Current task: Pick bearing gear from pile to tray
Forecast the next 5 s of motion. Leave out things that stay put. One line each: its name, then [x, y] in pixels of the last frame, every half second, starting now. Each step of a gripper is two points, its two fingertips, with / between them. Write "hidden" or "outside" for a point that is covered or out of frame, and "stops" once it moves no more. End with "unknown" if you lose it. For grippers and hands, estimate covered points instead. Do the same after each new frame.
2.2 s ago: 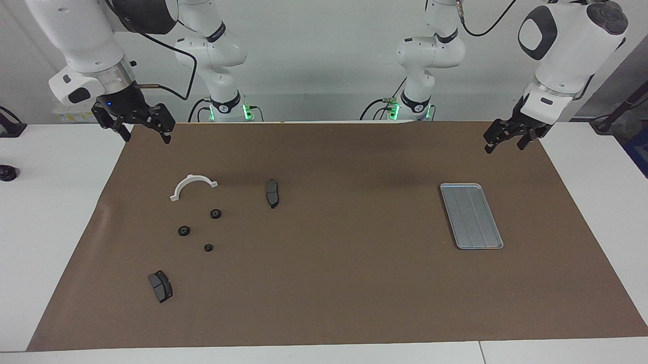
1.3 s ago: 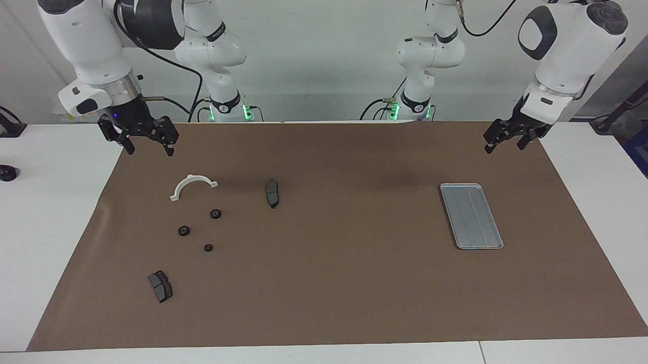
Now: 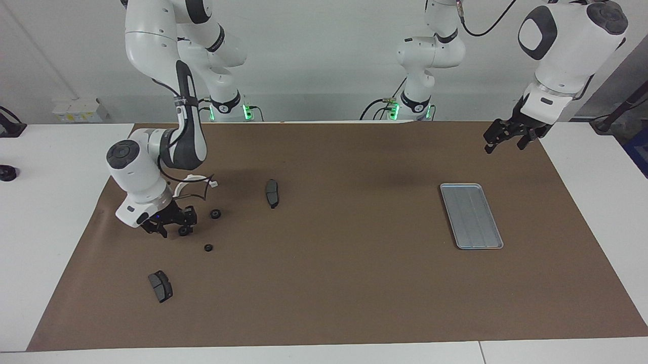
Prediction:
black bearing gear: [183, 231] [183, 231] [183, 231] [213, 222] [262, 210] [332, 206] [353, 222] stops
robot's left gripper: [491, 150]/[521, 146] [491, 150]/[521, 146] [491, 150]/[521, 146] [492, 150]/[522, 146] [494, 151]/[524, 146] [497, 153]/[527, 148] [492, 154]/[523, 150] [471, 158]/[502, 154] [431, 178]/[463, 174] [400, 203]/[431, 198] [358, 233]/[386, 229]
robot's right gripper: [167, 236]/[191, 231] [178, 237]/[195, 233] [179, 236]/[193, 233] [187, 232]/[198, 230] [261, 212]/[272, 213] [330, 209]/[341, 209] [351, 225]/[361, 225] [332, 219]/[360, 221] [244, 207]/[276, 208] [198, 226]/[227, 217] [202, 222]/[229, 211]

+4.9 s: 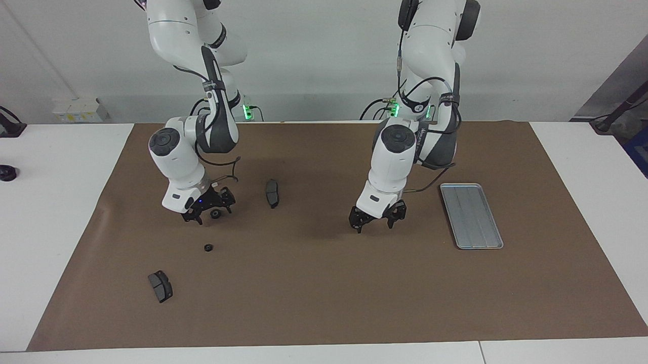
black bearing gear: [355, 223] [355, 223] [355, 223] [356, 224] [373, 229] [398, 236] [468, 239] [480, 231] [473, 220] stops
black bearing gear: [216, 213] [216, 213] [216, 213] [216, 213] [225, 209] [238, 201] [296, 202] [337, 205] [347, 210] stops
robot's left gripper: [360, 231]/[389, 227] [349, 236]/[376, 233] [346, 233]/[370, 231] [350, 230]/[365, 229] [352, 228]/[362, 227] [381, 236]/[391, 234] [467, 244]/[477, 243] [474, 231]/[484, 231] [472, 224]/[486, 224] [462, 231]/[490, 229] [376, 231]/[403, 228]
robot's right gripper: [202, 223]/[229, 212] [208, 217]/[224, 211] [208, 217]/[223, 211] [210, 216]/[220, 212] [206, 210]/[217, 208] [224, 200]/[235, 200] [292, 202]/[303, 203] [341, 209]/[351, 210] [341, 210]/[352, 211] [308, 211]/[336, 214] [225, 218]/[256, 221]

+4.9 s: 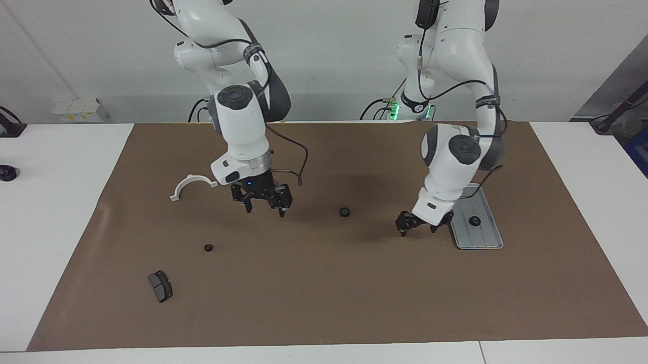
black bearing gear: [344, 211] [344, 211] [344, 211] [344, 211] [344, 211] [354, 215] [442, 226] [462, 204] [455, 193] stops
small black bearing gear: [209, 248] [209, 248] [209, 248] [209, 248] [209, 248] [209, 248] [240, 222] [324, 215] [350, 220] stops
robot's left gripper: [386, 232]/[414, 229] [341, 227]/[367, 227] [337, 222]/[356, 223] [339, 218]/[351, 218] [341, 214]/[350, 214] [367, 225]/[377, 224] [443, 231]/[452, 231] [461, 210]/[470, 211] [452, 197]/[468, 199] [445, 207]/[473, 209] [367, 209]/[395, 209]
robot's right gripper: [235, 215]/[266, 219] [192, 241]/[224, 237] [193, 252]/[222, 245] [199, 250]/[214, 245] [201, 248]/[215, 244] [205, 248]/[212, 246] [236, 220]/[244, 220] [321, 214]/[328, 214] [347, 221]/[354, 221] [304, 219]/[332, 221] [212, 221]/[244, 225]

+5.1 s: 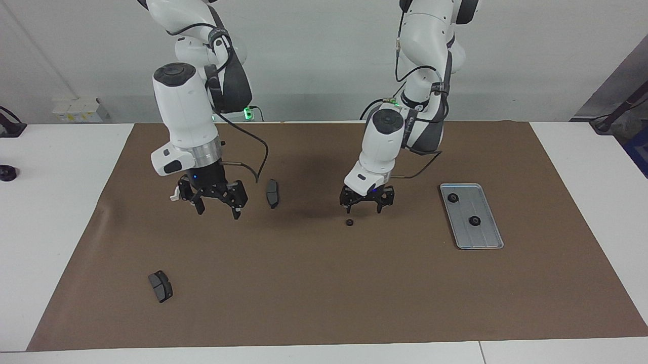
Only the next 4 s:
small black bearing gear: [349, 221] [349, 221] [349, 221] [351, 222] [357, 222] [416, 234] [458, 225] [475, 209] [474, 202]
robot's left gripper: [350, 212]/[378, 211] [338, 223]/[363, 223] [342, 228]/[361, 228] [349, 225]/[356, 225] [351, 222]/[358, 222] [414, 241]/[420, 240] [473, 227]/[479, 227] [477, 205]/[484, 205] [478, 200]/[503, 203]
robot's right gripper: [203, 213]/[236, 217] [171, 167]/[205, 175] [115, 138]/[152, 146] [106, 128]/[144, 134] [112, 128]/[149, 132] [119, 126]/[155, 130] stops

